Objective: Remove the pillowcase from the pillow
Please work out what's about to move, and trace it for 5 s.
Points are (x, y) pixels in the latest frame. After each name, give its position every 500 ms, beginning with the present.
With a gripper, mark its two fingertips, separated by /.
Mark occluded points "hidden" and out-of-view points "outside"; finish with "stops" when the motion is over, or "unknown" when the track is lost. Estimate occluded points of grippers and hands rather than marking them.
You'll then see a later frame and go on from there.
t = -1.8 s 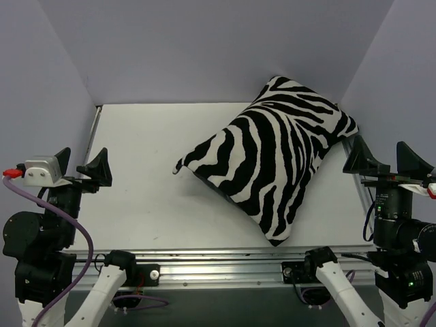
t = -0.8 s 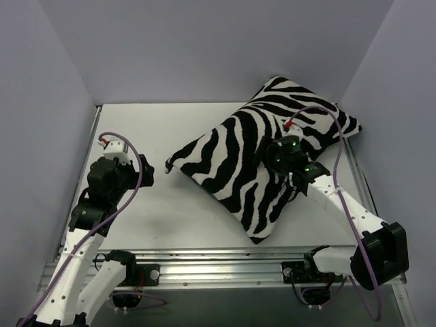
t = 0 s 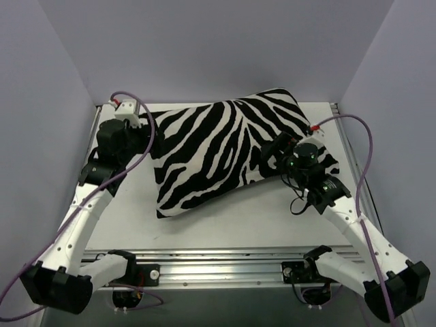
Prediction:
zebra and gray pillowcase: (227, 147) (228, 148) (216, 153) (210, 156) (206, 156) (207, 153) (219, 140) (208, 151) (196, 176) (192, 181) (185, 167)
robot's left gripper: (140, 135)/(164, 135) (171, 128)/(192, 128) (183, 172)/(203, 171) (164, 156)/(187, 155) (164, 156)/(184, 152) (167, 167)/(185, 161) (197, 159)/(215, 154) (185, 182)/(203, 176) (144, 190)/(159, 181) (158, 184)/(176, 173) (156, 159)/(172, 147)
robot's right gripper: (261, 147)/(282, 159) (258, 155)/(275, 168) (235, 128)/(253, 137) (242, 120)/(260, 126) (232, 136)/(247, 142) (225, 140)/(226, 140) (232, 106)/(234, 106) (190, 157)/(192, 156) (166, 182)/(178, 172) (214, 158)/(236, 154) (212, 163)/(232, 162)

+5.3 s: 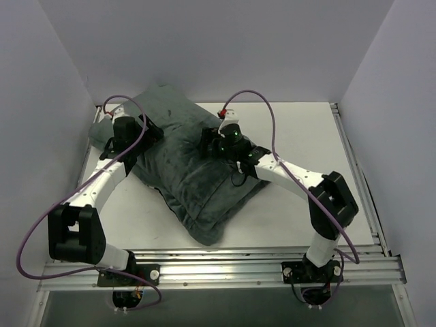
zebra and gray pillowcase: (181, 159) (177, 155) (175, 154) (175, 154) (175, 154) (175, 154) (172, 154) (172, 154) (178, 156) (182, 159) (180, 159)
white pillow: hidden hidden hidden hidden hidden hidden hidden (173, 152) (180, 154) stops
robot's left gripper: (146, 144)/(163, 132) (174, 143)/(197, 153) (212, 162)/(227, 182) (212, 154)/(228, 173) (207, 141)/(225, 157) (200, 132)/(220, 147) (199, 138)/(216, 148) (197, 147)/(201, 148) (194, 147)/(195, 147) (190, 153)/(190, 153) (184, 154)/(185, 154)
robot's right gripper: (197, 148)/(217, 147) (207, 138)/(230, 138) (261, 154)/(284, 163) (256, 158)/(277, 166) (251, 158)/(270, 165) (234, 161)/(253, 167) (219, 154)/(239, 160) (239, 162)/(240, 163) (273, 178)/(274, 180) (267, 172)/(272, 176) (259, 137)/(279, 145)

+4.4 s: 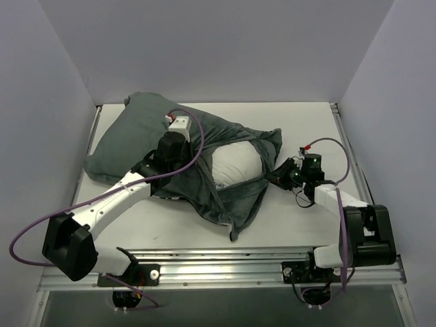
zebra and gray pillowcase: (183, 159) (180, 159) (178, 159) (178, 159) (170, 160) (165, 162) (162, 163) (159, 163) (159, 163) (159, 163) (165, 162)
white pillow: (185, 157) (182, 157) (179, 157) (179, 157) (172, 157) (166, 159) (162, 160) (160, 160) (160, 160) (160, 160) (167, 159)
robot's left gripper: (192, 153)/(192, 153) (185, 154)/(186, 154) (181, 155)/(182, 155) (184, 155)/(184, 155) (173, 156)/(179, 157) (188, 145)/(207, 151) (213, 158)/(230, 165) (206, 153)/(228, 160) (208, 158)/(222, 162) (213, 160)/(213, 160) (205, 159)/(205, 159)
robot's right gripper: (266, 177)/(269, 179) (266, 137)/(284, 146) (240, 140)/(262, 144) (257, 158)/(264, 161) (241, 159)/(242, 159) (231, 157)/(233, 157) (229, 157)/(230, 157) (226, 159)/(228, 160) (226, 160)/(228, 160) (230, 158)/(232, 159) (247, 155)/(249, 156)

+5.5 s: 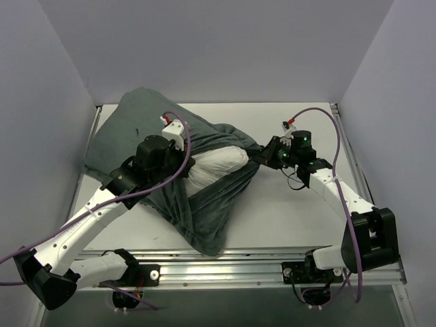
zebra and gray pillowcase: (170, 163) (172, 163) (166, 153) (165, 153) (165, 153) (167, 155) (212, 155) (259, 166) (269, 169) (270, 168) (269, 165)
white pillow: (173, 160) (176, 160) (171, 150) (169, 150) (168, 150) (170, 153) (214, 156) (256, 167) (266, 170) (266, 168) (265, 165)
robot's left gripper: (192, 160)/(192, 160) (209, 151)/(209, 151) (217, 131)/(222, 132) (189, 153)/(212, 159) (172, 171)/(194, 172) (167, 174)/(188, 173) (169, 171)/(190, 175) (174, 138)/(195, 137) (169, 154)/(190, 152) (179, 161)/(192, 158) (182, 166)/(182, 166)
robot's right gripper: (254, 158)/(256, 159) (255, 158)/(259, 159) (253, 155)/(270, 158) (230, 168)/(248, 169) (218, 145)/(240, 140) (221, 157)/(223, 157) (205, 201)/(206, 200) (194, 195)/(195, 193) (192, 187)/(194, 186) (194, 186)/(195, 185) (208, 184)/(209, 183)

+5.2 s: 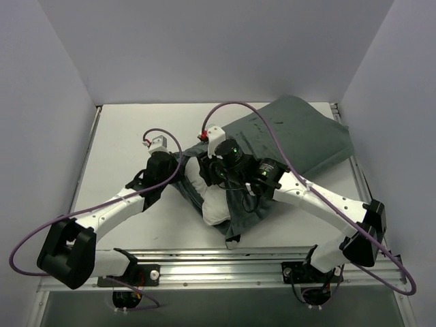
zebra and gray pillowcase: (268, 163) (268, 163) (268, 163) (271, 160) (266, 162) (262, 165) (262, 165) (263, 163) (269, 156) (274, 154) (274, 155)
white pillow: (264, 163) (264, 163) (264, 163) (266, 160) (260, 163) (255, 166) (255, 166) (257, 165) (262, 157) stops
robot's left gripper: (183, 168)/(183, 168) (183, 170)/(183, 170) (183, 170)/(183, 170) (180, 167)/(180, 167) (180, 166)/(180, 166) (176, 173)/(176, 173) (177, 173)/(177, 173) (177, 174)/(177, 174) (182, 168)/(182, 168) (193, 167)/(195, 167) (191, 164)/(203, 158)
robot's right gripper: (201, 173)/(209, 168) (190, 180)/(208, 162) (203, 172)/(211, 165) (216, 156)/(219, 155) (248, 142)/(250, 142) (221, 157)/(230, 152) (181, 193)/(198, 172) (195, 187)/(208, 173) (217, 164)/(221, 162) (220, 159)/(224, 157) (217, 159)/(221, 158)

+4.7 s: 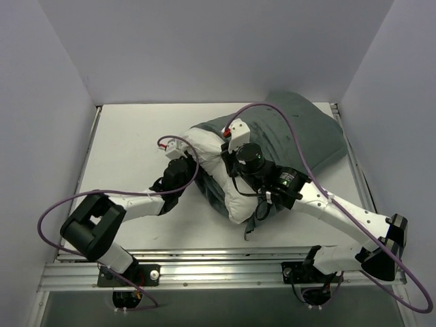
zebra and gray pillowcase: (276, 154) (273, 156) (269, 159) (269, 159) (269, 159) (269, 159) (270, 156) (276, 148) (314, 141) (305, 141) (300, 144)
white pillow: (266, 155) (262, 158) (257, 162) (257, 163) (258, 163) (258, 163) (257, 160) (250, 152) (295, 149) (285, 147) (284, 147)
robot's left gripper: (203, 160)/(207, 159) (174, 167)/(190, 159) (168, 189)/(184, 181) (194, 182)/(209, 180) (203, 188)/(220, 184) (212, 182)/(212, 182) (206, 177)/(206, 177) (182, 162)/(182, 162) (140, 151)/(140, 150) (179, 161)/(195, 154) (205, 149)/(218, 139)
robot's right gripper: (222, 156)/(226, 154) (210, 165)/(213, 164) (197, 151)/(221, 142) (239, 148)/(263, 147) (235, 148)/(258, 147) (219, 158)/(242, 151) (223, 167)/(234, 163) (255, 142)/(257, 142) (306, 137)/(308, 138) (266, 144)/(268, 144) (248, 150)/(249, 150)

